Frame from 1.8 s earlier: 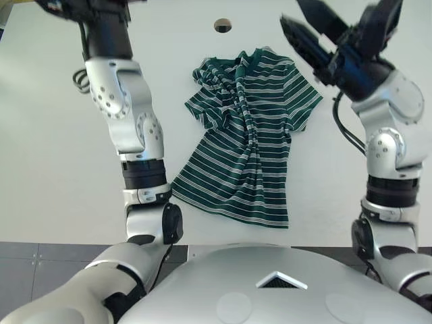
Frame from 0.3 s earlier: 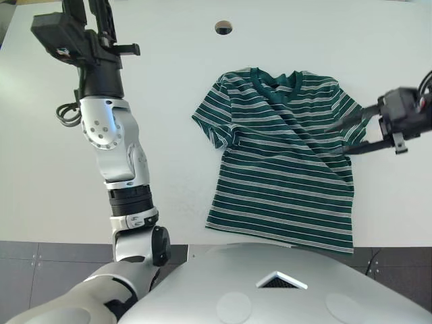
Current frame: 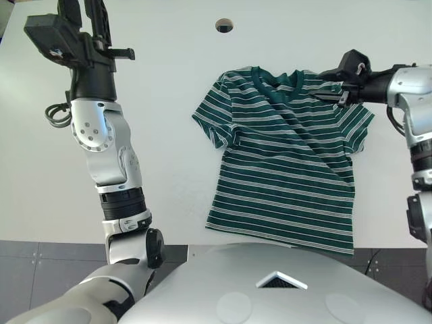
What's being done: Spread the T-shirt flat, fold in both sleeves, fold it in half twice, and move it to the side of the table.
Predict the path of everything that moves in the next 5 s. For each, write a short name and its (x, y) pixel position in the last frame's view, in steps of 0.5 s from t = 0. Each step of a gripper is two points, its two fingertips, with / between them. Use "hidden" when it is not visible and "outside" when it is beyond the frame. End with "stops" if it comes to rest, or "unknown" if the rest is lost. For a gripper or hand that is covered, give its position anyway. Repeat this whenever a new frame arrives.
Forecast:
green striped T-shirt: (283, 154) (296, 140) (296, 140) (296, 140) (296, 140) (296, 140) (292, 139) (279, 135) (270, 132) stops
left gripper: (65, 0)/(91, 0) (68, 0)/(90, 0) (167, 87)/(178, 91) (200, 92)/(205, 96) (219, 96)/(221, 99) (218, 97)/(219, 100) (206, 94)/(208, 97) (187, 86)/(188, 88) (183, 74)/(184, 77) (209, 66)/(210, 70) (234, 76)/(235, 79)
right gripper: (315, 76)/(308, 93) (340, 74)/(338, 80) (331, 0)/(316, 7) (317, 0)/(303, 19) (307, 3)/(294, 28) (304, 7)/(292, 32) (303, 9)/(291, 34) (299, 11)/(287, 36) (295, 13)/(283, 38) stops

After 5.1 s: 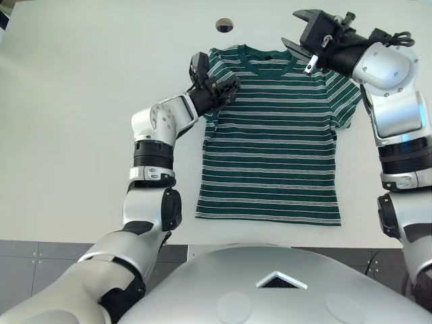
left gripper: (238, 78)/(240, 82) (251, 75)/(252, 79) outside outside outside outside outside outside outside outside (165, 107)/(175, 132)
right gripper: (292, 14)/(281, 38) (302, 10)/(290, 34) (348, 50)/(332, 66) (383, 88)/(365, 95) (346, 92)/(344, 95) (351, 88)/(350, 91) (349, 73)/(347, 76) (336, 71)/(334, 75) (316, 79)/(315, 82) (309, 83)/(306, 89) (360, 154)/(356, 171)

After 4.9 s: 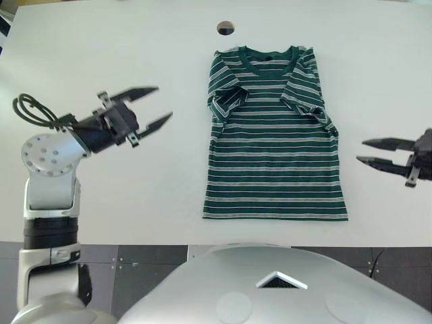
green striped T-shirt: (273, 135) (273, 135) (272, 136) (272, 136) (271, 136) (257, 161) (252, 154) (251, 137) (249, 120) (241, 126) (232, 137)
left gripper: (159, 88)/(173, 113) (192, 184)/(183, 207) (206, 190)/(198, 210) (221, 195)/(213, 213) (219, 201)/(216, 207) (207, 242)/(204, 249) (194, 198)/(194, 207) (180, 131)/(184, 140) (167, 63)/(175, 73) (184, 64)/(189, 73) (210, 82)/(210, 88)
right gripper: (362, 142)/(356, 158) (353, 199)/(356, 221) (339, 201)/(342, 216) (325, 202)/(328, 210) (325, 204)/(327, 209) (331, 210)/(332, 218) (326, 166)/(324, 178) (318, 110)/(312, 124) (309, 54)/(300, 71) (284, 87)/(278, 102) (254, 141)/(254, 154)

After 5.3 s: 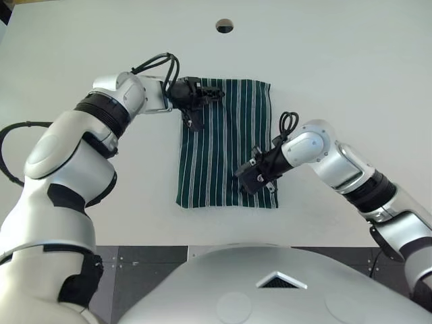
green striped T-shirt: (227, 144) (227, 139) (227, 138) (227, 138) (227, 138) (227, 138) (225, 169) (220, 158) (216, 147) (215, 143) (215, 141)
left gripper: (225, 92)/(222, 98) (203, 32)/(206, 49) (168, 148)/(166, 170) (184, 170)/(179, 193) (196, 174)/(190, 192) (198, 181)/(196, 184) (195, 211)/(194, 223) (187, 170)/(186, 181) (179, 129)/(178, 140) (182, 112)/(184, 127) (188, 101)/(194, 122)
right gripper: (236, 173)/(240, 186) (265, 132)/(266, 151) (291, 158)/(296, 183) (269, 155)/(277, 178) (252, 159)/(266, 175) (257, 161)/(259, 165) (261, 183)/(270, 189) (258, 159)/(263, 166) (254, 134)/(256, 143) (249, 108)/(246, 122) (242, 82)/(236, 102)

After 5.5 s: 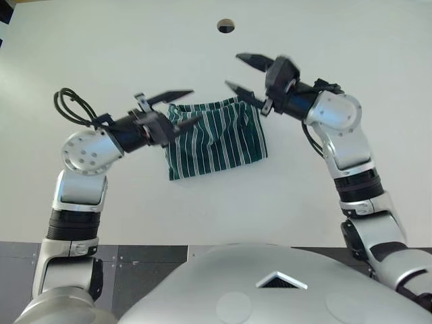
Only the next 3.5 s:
green striped T-shirt: (215, 138) (215, 136) (232, 133) (274, 129) (316, 125) (340, 122) (352, 122) (365, 121)
left gripper: (194, 90)/(203, 116) (196, 119)/(199, 137) (188, 124)/(190, 140) (163, 96)/(175, 116) (138, 67)/(160, 92) outside outside outside
right gripper: (236, 55)/(225, 82) (234, 73)/(228, 95) (249, 86)/(246, 104) (289, 92)/(286, 109) (328, 99)/(327, 113) outside outside outside

